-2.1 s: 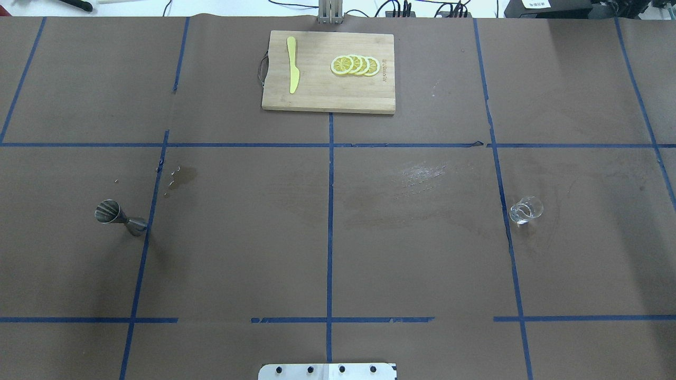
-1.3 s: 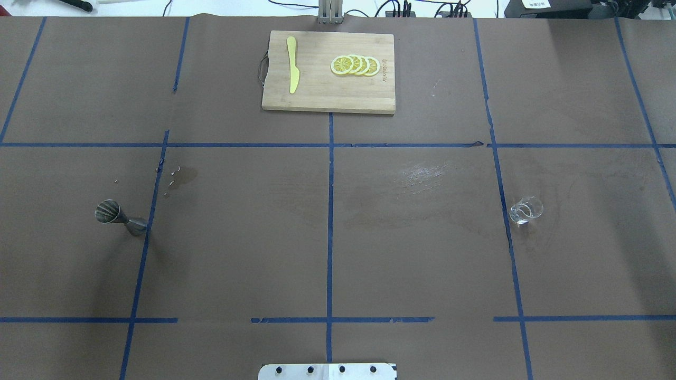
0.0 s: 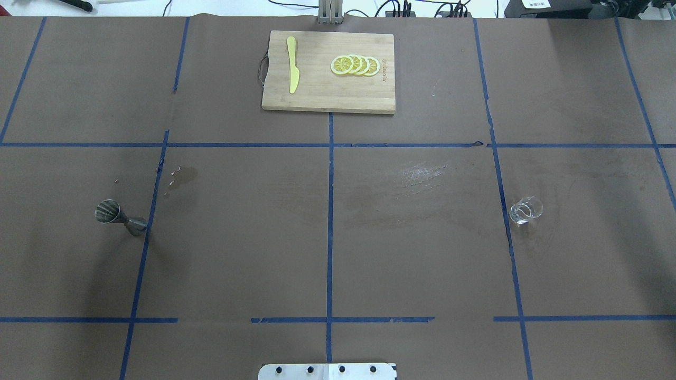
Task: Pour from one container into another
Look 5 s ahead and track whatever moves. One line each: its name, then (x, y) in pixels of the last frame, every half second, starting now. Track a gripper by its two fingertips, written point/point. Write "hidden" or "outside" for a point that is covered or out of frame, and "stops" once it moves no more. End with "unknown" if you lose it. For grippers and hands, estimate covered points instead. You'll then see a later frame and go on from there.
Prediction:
robot's left gripper: outside outside outside outside outside/(23, 156) (34, 157)/(61, 173) (55, 173)/(89, 186) (71, 188)/(108, 200) (88, 200)/(126, 213) (102, 204)/(139, 216) (104, 206)/(140, 218)

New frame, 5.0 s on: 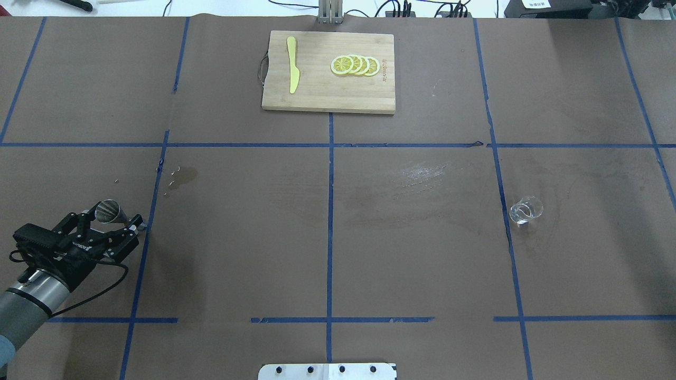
metal jigger: (120, 218) (120, 218) (120, 218) (120, 218) (120, 218) (119, 218) (118, 217) (121, 220) (127, 226) (145, 216) (172, 201)
robot's left gripper: (104, 206)/(140, 218) (107, 207)/(137, 218) (112, 209)/(134, 216) (116, 211)/(135, 218) (119, 214)/(136, 220) (122, 215)/(136, 220) (125, 215)/(133, 218) (123, 216)/(130, 220) (133, 222)/(140, 227) (154, 213)/(159, 221) (177, 200)/(181, 209)

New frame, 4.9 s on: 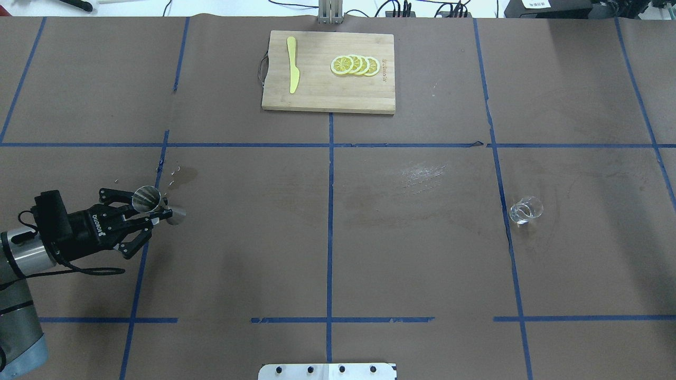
metal jigger: (159, 206) (217, 181) (290, 150) (308, 158) (326, 165) (344, 173) stops
robot's left gripper: (170, 202)/(173, 211) (226, 177)/(229, 187) (293, 151)/(297, 160) (327, 155)/(330, 164) (343, 174)/(345, 184) (343, 178)/(345, 187) (343, 175)/(345, 185) stops
robot's right gripper: outside outside outside outside outside (646, 120)/outside (565, 135)/(613, 145) (537, 152)/(584, 161) (521, 170)/(566, 179) (515, 184)/(559, 190) (509, 193)/(551, 200)

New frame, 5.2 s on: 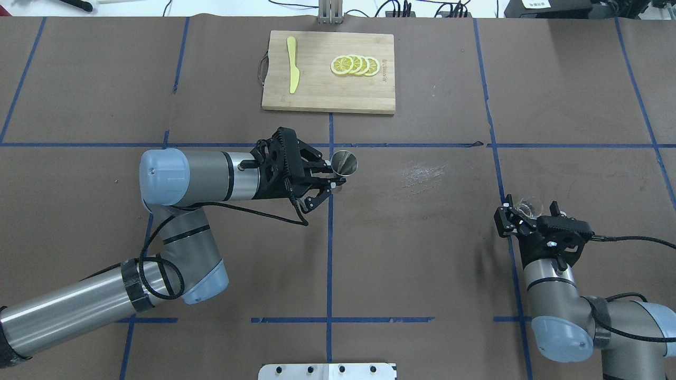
small clear glass cup: (526, 210) (526, 210) (526, 210) (527, 211) (529, 210) (528, 208) (523, 199) (514, 182) (498, 164) (446, 140) (417, 135)
robot's right gripper: (509, 196)/(551, 202) (509, 202)/(550, 208) (510, 205)/(545, 211) (509, 208)/(544, 213) (513, 208)/(539, 211) (514, 207)/(536, 210) (510, 199)/(532, 201) (498, 180)/(522, 181) (484, 166)/(510, 162) (436, 142)/(462, 136) (389, 124)/(416, 115)

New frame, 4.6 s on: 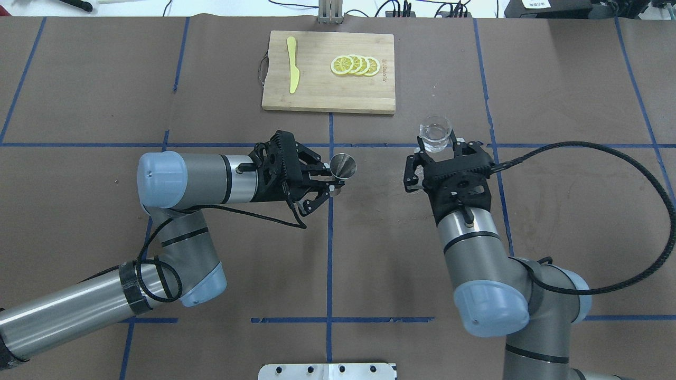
small clear glass cup: (434, 134) (412, 135) (390, 137) (375, 139) (368, 142) (360, 146) stops
robot's right gripper: (422, 137)/(449, 131) (387, 123)/(413, 114) (379, 132)/(405, 121) (371, 148)/(395, 136) (358, 148)/(381, 135) (359, 150)/(380, 137) (363, 149)/(382, 135) (363, 148)/(380, 133) stops

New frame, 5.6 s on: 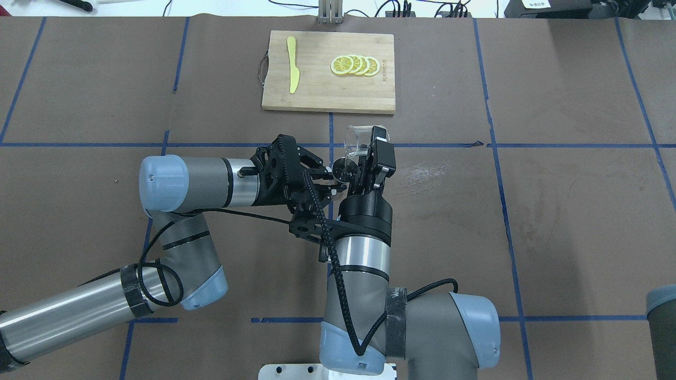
metal jigger: (343, 174) (343, 174) (343, 174) (343, 174) (343, 174) (343, 174) (343, 174) (342, 174) (341, 174) (333, 172) (327, 171)
small clear glass cup: (360, 141) (360, 141) (360, 140) (360, 140) (359, 139) (359, 137) (360, 139) (366, 141) (382, 146) (399, 130) (412, 118)
robot's left gripper: (343, 178)/(345, 188) (343, 179)/(345, 189) (343, 179)/(345, 188) (343, 179)/(345, 188) (343, 179)/(346, 188) (343, 179)/(346, 188) (344, 179)/(346, 188) (342, 179)/(345, 189) (341, 179)/(344, 188) (336, 180)/(338, 190) (320, 172)/(322, 182)
robot's right gripper: (366, 144)/(377, 127) (367, 144)/(377, 126) (367, 144)/(377, 126) (367, 143)/(377, 125) (366, 142)/(377, 124) (365, 141)/(377, 123) (361, 143)/(379, 126) (362, 145)/(386, 130) (372, 152)/(400, 141) (394, 134)/(421, 124) (404, 122)/(430, 112)

